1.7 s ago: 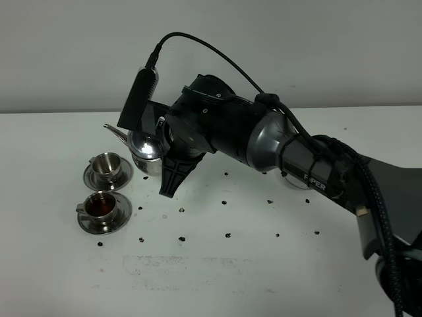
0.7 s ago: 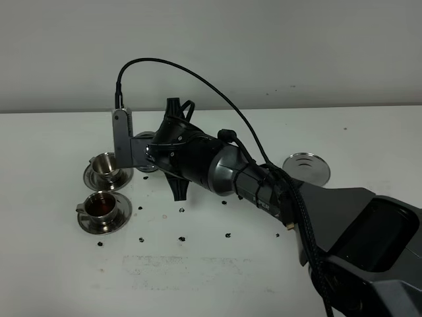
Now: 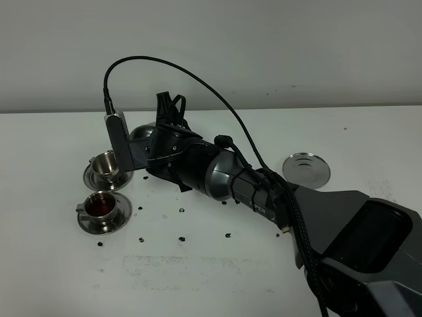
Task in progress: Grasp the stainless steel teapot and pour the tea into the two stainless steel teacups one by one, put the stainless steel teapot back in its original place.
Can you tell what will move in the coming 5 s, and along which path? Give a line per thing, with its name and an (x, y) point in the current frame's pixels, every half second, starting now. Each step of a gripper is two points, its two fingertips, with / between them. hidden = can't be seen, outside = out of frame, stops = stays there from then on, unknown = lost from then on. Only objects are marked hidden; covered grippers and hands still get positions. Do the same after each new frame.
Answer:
stainless steel teapot: (148, 143) (147, 143) (146, 142) (145, 140) (144, 138) (143, 137) (142, 136) (140, 135) (138, 134) (138, 133) (140, 131)
black robot gripper: (173, 143)/(177, 136) (171, 140)/(175, 133) (170, 137)/(174, 131) (168, 134)/(172, 127) (167, 131)/(171, 124) (166, 128)/(169, 121) (164, 126)/(167, 120) (162, 125)/(165, 118) (159, 123)/(163, 117) (159, 122)/(162, 115) (161, 119)/(164, 113)

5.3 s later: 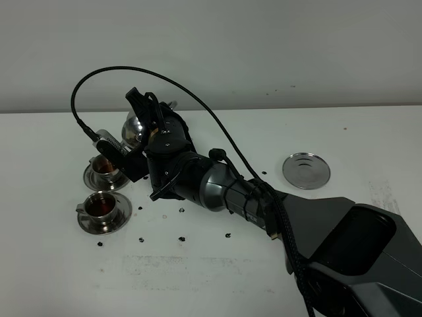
stainless steel teapot: (143, 129) (143, 128) (144, 131) (144, 130) (144, 129) (144, 129) (144, 128) (144, 128) (144, 128) (144, 131) (141, 108)
black robot gripper: (164, 117)/(167, 110) (164, 116)/(167, 109) (164, 118)/(167, 112) (163, 116)/(167, 110) (163, 115)/(166, 108) (163, 114)/(166, 107) (162, 113)/(166, 106) (162, 113)/(166, 106) (162, 113)/(166, 106) (166, 121)/(169, 114) (170, 112)/(174, 105)

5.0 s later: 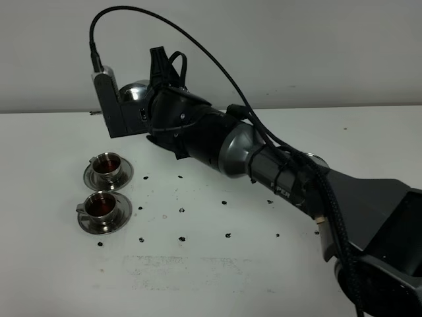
stainless steel teapot: (140, 106) (151, 134) (172, 142) (199, 135) (227, 127) (290, 136) (308, 150) (311, 155) stops
black robot gripper: (169, 109)/(173, 102) (179, 148)/(184, 141) (197, 162)/(203, 155) (222, 156)/(228, 150) (247, 150)/(254, 144) (303, 161)/(311, 158) (319, 173)/(327, 170) (322, 178)/(329, 174) (319, 177)/(326, 174) (319, 177)/(331, 172) (322, 168)/(335, 163)

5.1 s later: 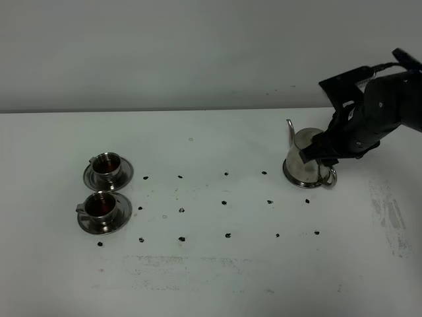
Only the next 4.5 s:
black robot gripper: (322, 165)/(336, 160) (358, 158)/(372, 157) (380, 170)/(397, 170) outside outside outside outside outside outside outside

